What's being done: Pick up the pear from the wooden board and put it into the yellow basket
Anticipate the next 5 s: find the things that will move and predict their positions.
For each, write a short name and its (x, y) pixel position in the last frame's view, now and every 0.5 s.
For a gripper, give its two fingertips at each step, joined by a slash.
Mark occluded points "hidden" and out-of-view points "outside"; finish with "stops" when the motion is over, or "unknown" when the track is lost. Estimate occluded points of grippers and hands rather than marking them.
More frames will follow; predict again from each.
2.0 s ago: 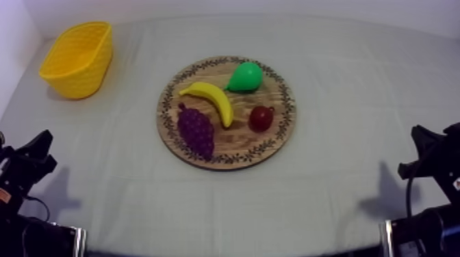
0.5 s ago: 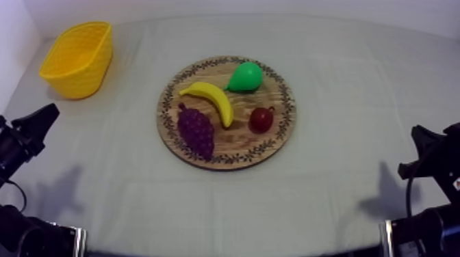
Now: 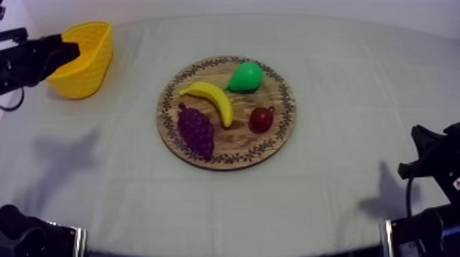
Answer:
robot's left gripper: (77, 58)/(77, 58) (133, 19)/(133, 19) (188, 8)/(188, 8) (234, 10)/(234, 10) (233, 20)/(233, 20) (235, 19)/(235, 19) (230, 27)/(234, 36) (216, 25)/(233, 48) (222, 40)/(239, 65) (238, 63)/(255, 86) (239, 77)/(256, 96)

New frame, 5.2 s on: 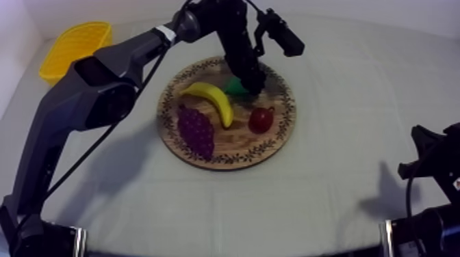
green toy pear: (244, 81) (245, 73) (237, 49) (200, 32) (136, 20) (67, 24) (63, 32) (60, 40) (78, 53) (78, 70) (71, 77)
robot's left gripper: (238, 77)/(254, 96) (243, 66)/(260, 86) (237, 39)/(257, 62) (199, 26)/(220, 46) (133, 18)/(155, 32) (62, 21)/(83, 28) (27, 31)/(48, 33) (49, 43)/(70, 44) (59, 52)/(85, 51) (59, 50)/(81, 48) (61, 35)/(71, 34)

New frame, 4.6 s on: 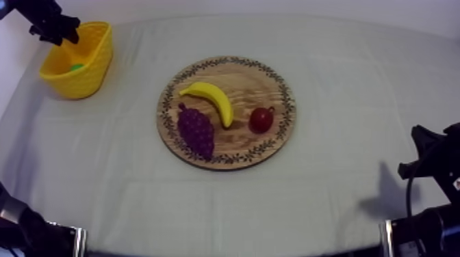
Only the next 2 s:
robot's left gripper: (60, 47)/(78, 46) (60, 31)/(69, 31) (51, 39)/(52, 39) (47, 87)/(47, 87) (54, 140)/(54, 140)

